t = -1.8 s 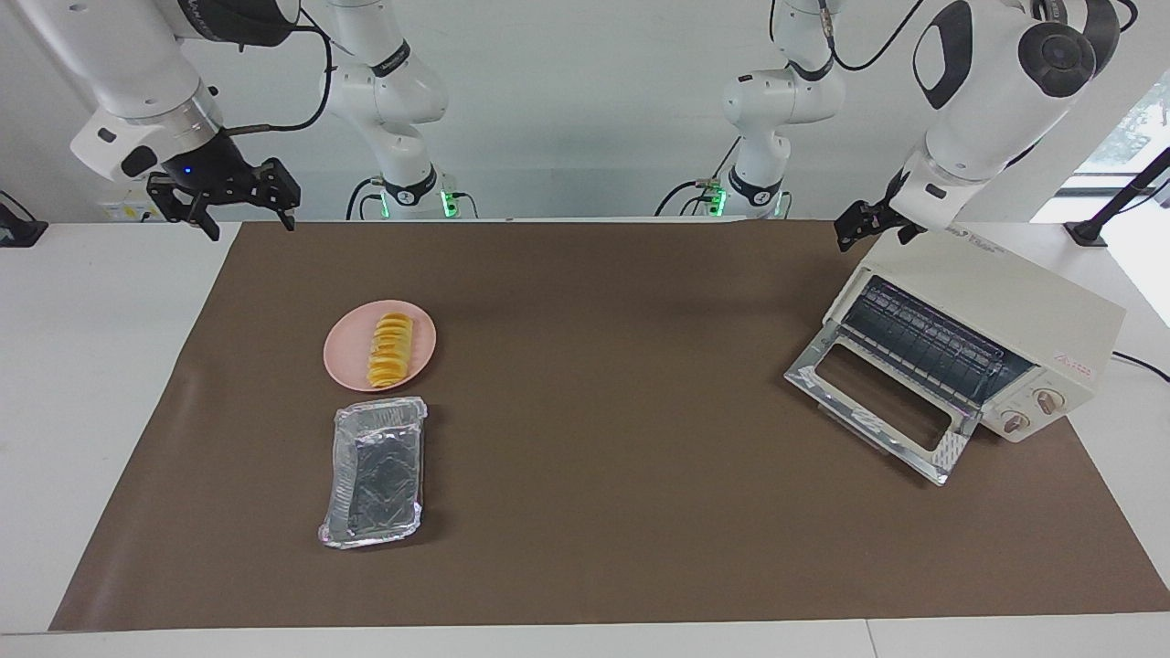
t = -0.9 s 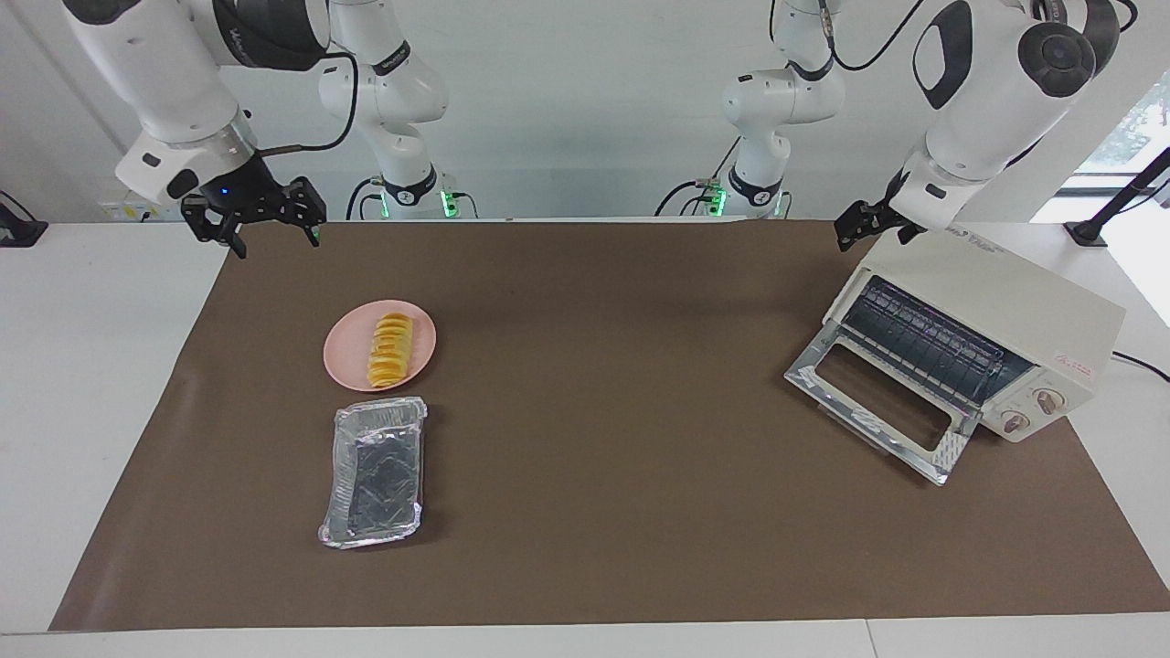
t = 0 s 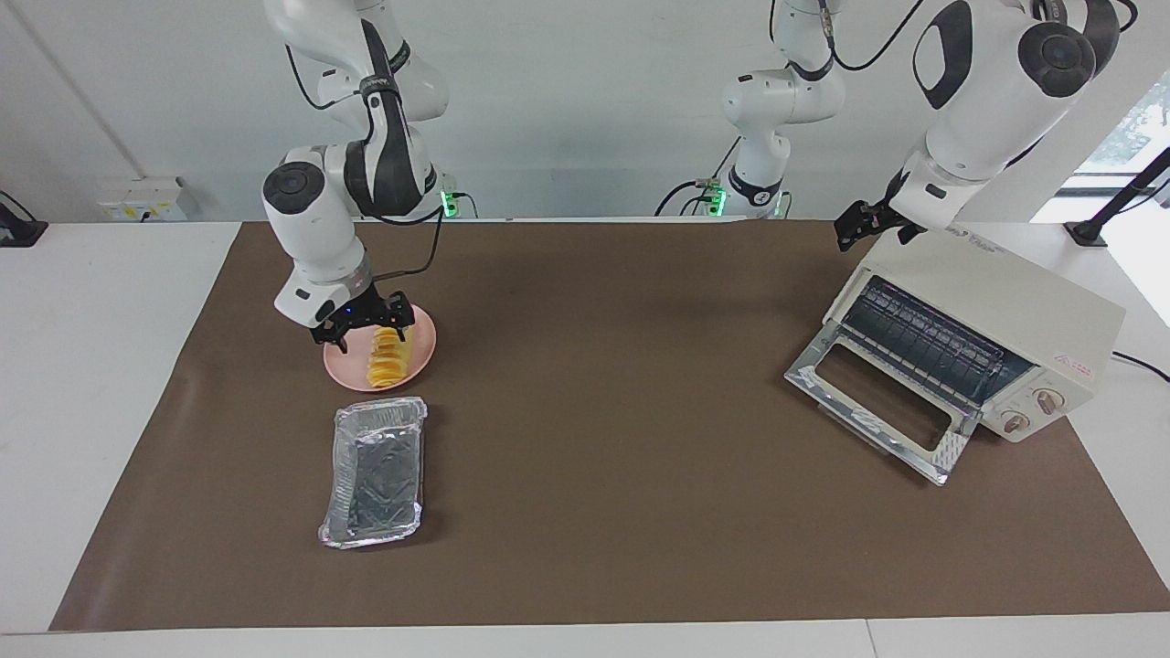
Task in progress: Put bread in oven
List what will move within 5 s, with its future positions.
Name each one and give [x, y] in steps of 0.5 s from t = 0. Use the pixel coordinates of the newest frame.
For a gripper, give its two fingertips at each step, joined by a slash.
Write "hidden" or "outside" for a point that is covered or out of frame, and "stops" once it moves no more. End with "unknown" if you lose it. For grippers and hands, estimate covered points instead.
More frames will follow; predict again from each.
yellow ridged bread: [389, 349] [389, 349] [389, 350] [389, 349] [386, 344] [372, 358] [360, 430] [375, 473] [383, 487] stops
robot's right gripper: [346, 349]/[399, 339] [361, 354]/[410, 343] [365, 357]/[413, 343] [382, 358]/[402, 353] [381, 346]/[388, 344] [350, 357]/[357, 355] [352, 429]/[360, 426] [373, 486]/[381, 484] [367, 493]/[388, 486] [314, 476]/[375, 460] [297, 493]/[358, 475]

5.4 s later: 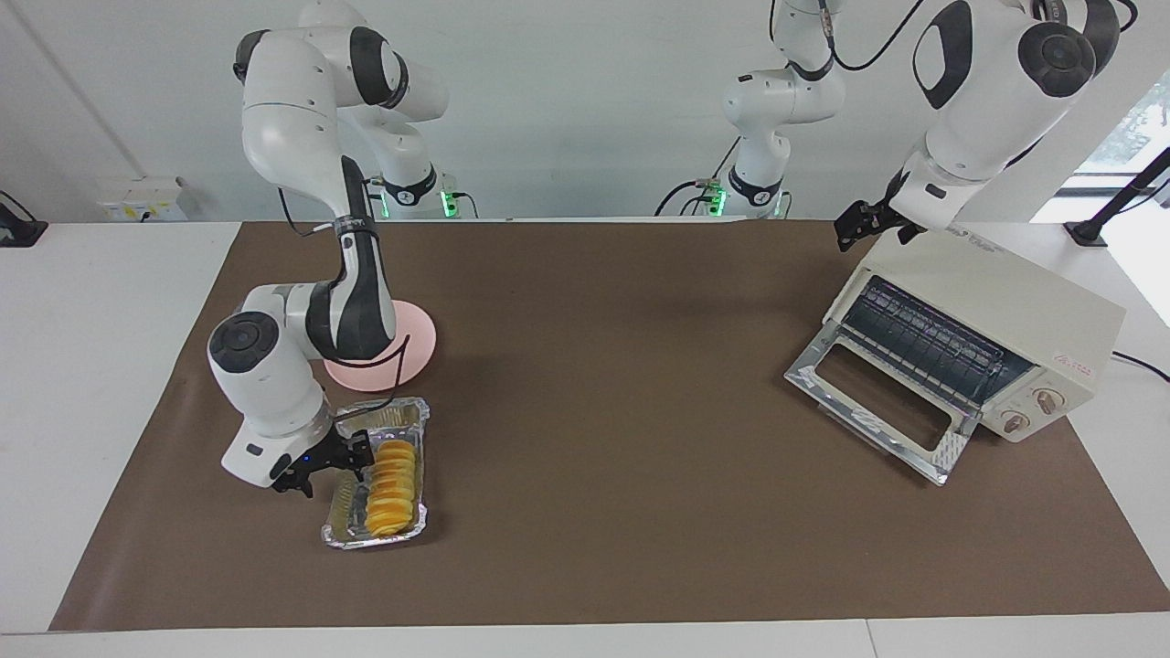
yellow ridged bread: [391, 486] [391, 481] [392, 472] [510, 407] [610, 379] [637, 392] stops
aluminium foil tray: [378, 472] [377, 469] [380, 461] [504, 393] [607, 366] [633, 379] stops
robot's left gripper: [846, 246]/[902, 238] [846, 246]/[902, 238] [846, 246]/[902, 238] [846, 246]/[902, 238] [846, 246]/[902, 238] [846, 246]/[902, 238] [846, 246]/[902, 238] [835, 245]/[892, 239] [714, 293]/[771, 292] [580, 365]/[630, 368] [569, 379]/[614, 378]
robot's right gripper: [310, 493]/[356, 479] [338, 488]/[340, 487] [339, 468]/[340, 468] [457, 396]/[458, 396] [584, 377]/[585, 377] [595, 393]/[596, 393] [582, 386]/[612, 385] [477, 384]/[533, 383] [312, 371]/[375, 360] [261, 290]/[328, 276] [238, 238]/[306, 228]

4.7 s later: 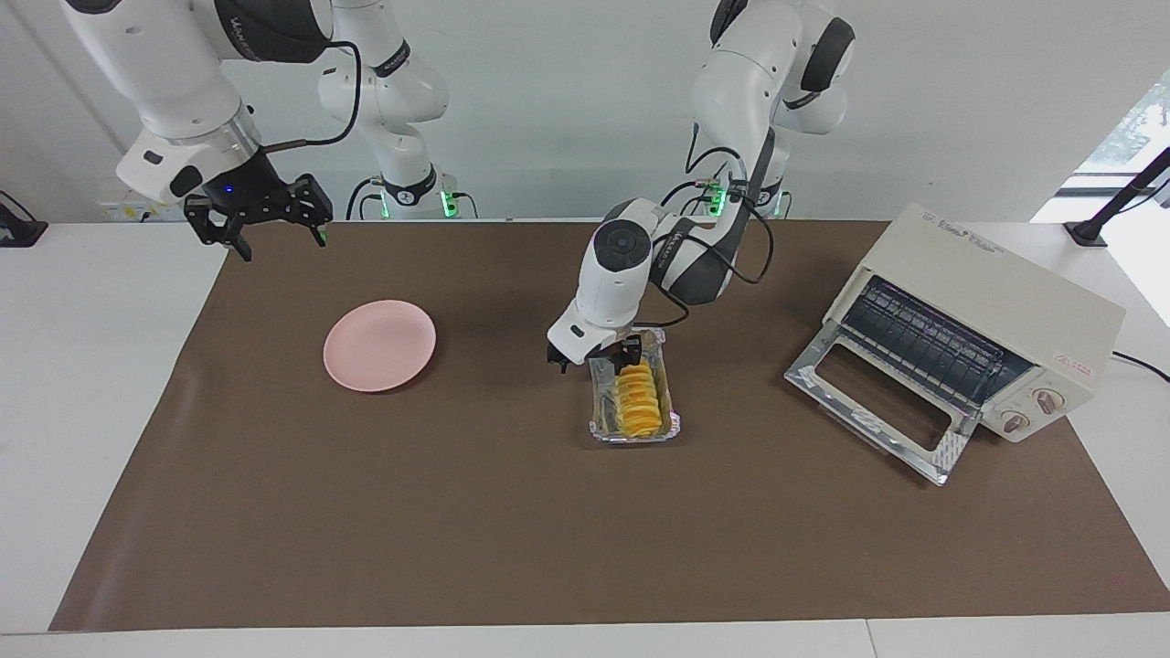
yellow ridged bread: [636, 397] [636, 396] [638, 393] [718, 390] [892, 388] [931, 374] [936, 358] [938, 353] stops
aluminium foil tray: [631, 384] [632, 384] [636, 382] [711, 380] [877, 380] [916, 367] [926, 352] [930, 345] stops
robot's left gripper: [564, 373]/[614, 374] [577, 381]/[605, 380] [594, 379]/[594, 379] [665, 373]/[666, 373] [837, 392]/[838, 391] [883, 371]/[884, 370] [891, 352]/[891, 351] [898, 347]/[898, 346] [897, 358]/[916, 333] [912, 367]/[944, 326] [944, 298]/[987, 266]

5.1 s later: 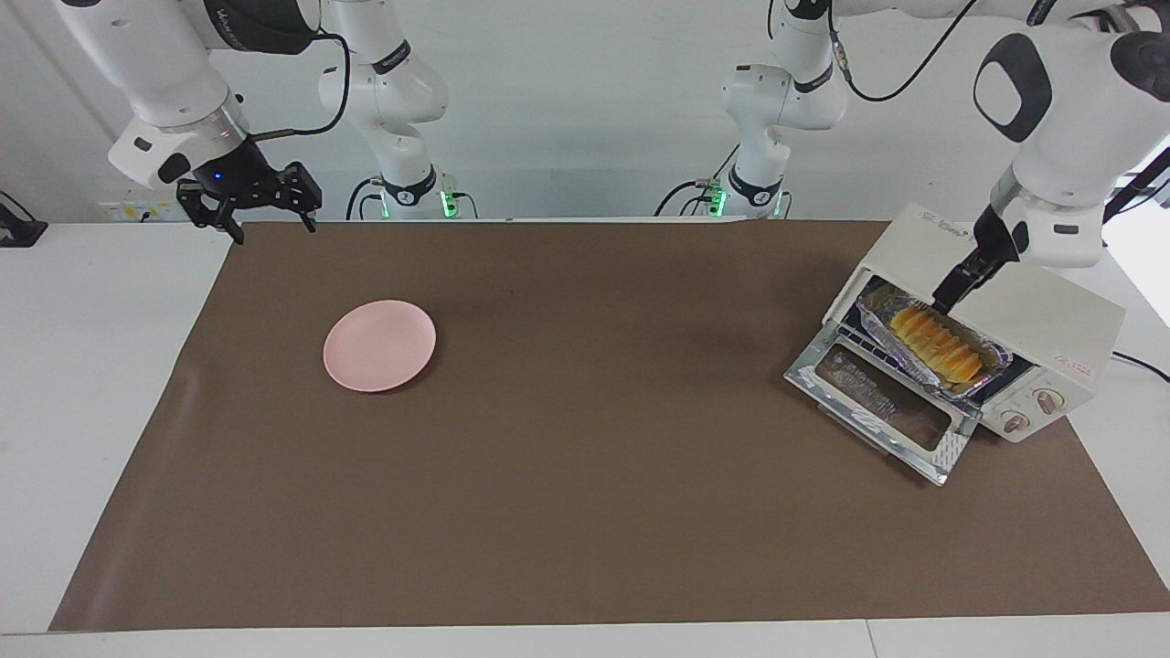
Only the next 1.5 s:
robot's left gripper: [931, 264]/[984, 241] [882, 208]/[943, 203] [859, 214]/[918, 213] [849, 214]/[908, 213]

